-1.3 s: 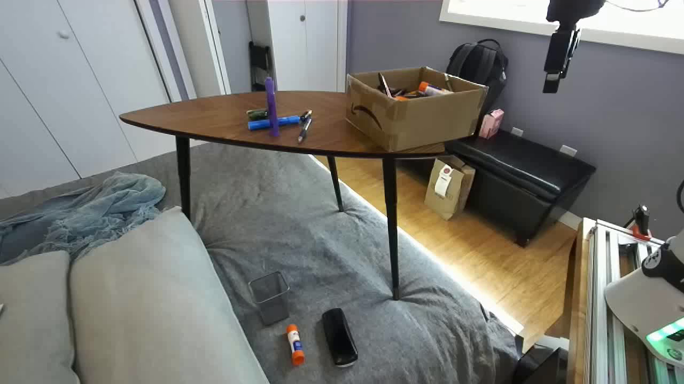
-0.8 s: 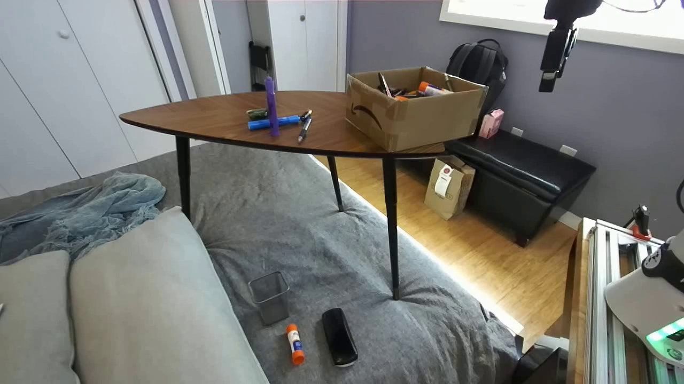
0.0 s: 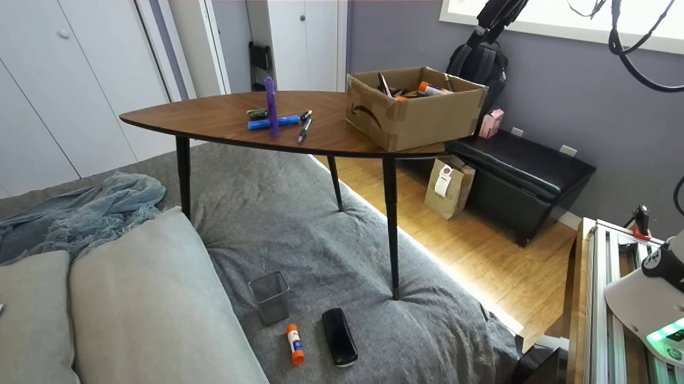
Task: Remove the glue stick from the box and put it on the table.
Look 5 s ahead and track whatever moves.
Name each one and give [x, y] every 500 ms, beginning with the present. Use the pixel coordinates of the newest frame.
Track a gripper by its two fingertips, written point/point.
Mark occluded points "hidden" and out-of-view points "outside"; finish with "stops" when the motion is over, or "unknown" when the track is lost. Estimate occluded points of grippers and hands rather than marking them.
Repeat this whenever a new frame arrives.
large orange-capped glue stick: [439, 93] [439, 93] [439, 93] [439, 93] [439, 93] [439, 93] [440, 92] [440, 92] [440, 94] [439, 91] [444, 55]
gripper: [487, 42]/[471, 47] [473, 38]/[456, 41] [469, 48]/[452, 52] [463, 51]/[446, 57] [450, 67]/[432, 75] [443, 82]/[432, 89] [446, 82]/[435, 90] [442, 88]/[434, 94] [441, 91]/[434, 97] [439, 90]/[432, 95] [443, 50]/[435, 55]

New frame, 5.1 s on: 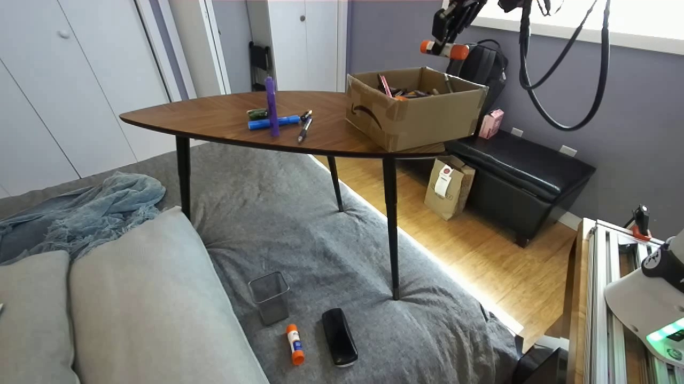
large orange-capped glue stick: [445, 50] [439, 43] [433, 36] [425, 30] [395, 50] [366, 70] [350, 83] [337, 92] [331, 96] stops
gripper: [443, 46]/[435, 51] [435, 24]/[425, 26] [426, 21]/[416, 22] [427, 34]/[416, 36] [398, 64]/[385, 65] [373, 78]/[358, 78] [356, 90]/[342, 90] [346, 99]/[331, 100] [340, 105]/[326, 105] stops

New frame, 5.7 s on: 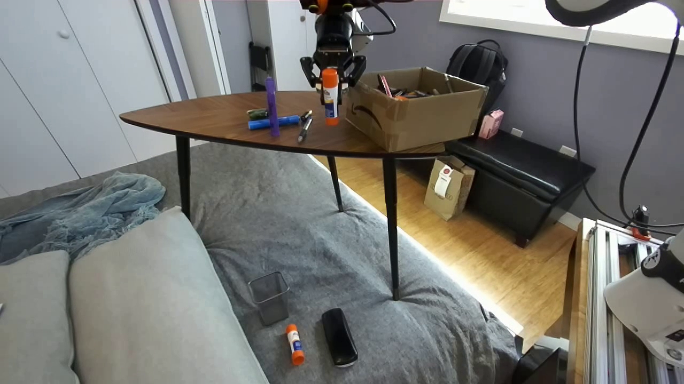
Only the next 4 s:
large orange-capped glue stick: [330, 97] [331, 100] [332, 106] [333, 113] [333, 117] stops
gripper: [340, 104]/[326, 105] [340, 106]/[326, 107] [339, 116]/[325, 117] [339, 117]/[325, 118] [345, 117]/[318, 118] [352, 114]/[314, 116] [358, 97]/[320, 99] [373, 50]/[331, 52] outside

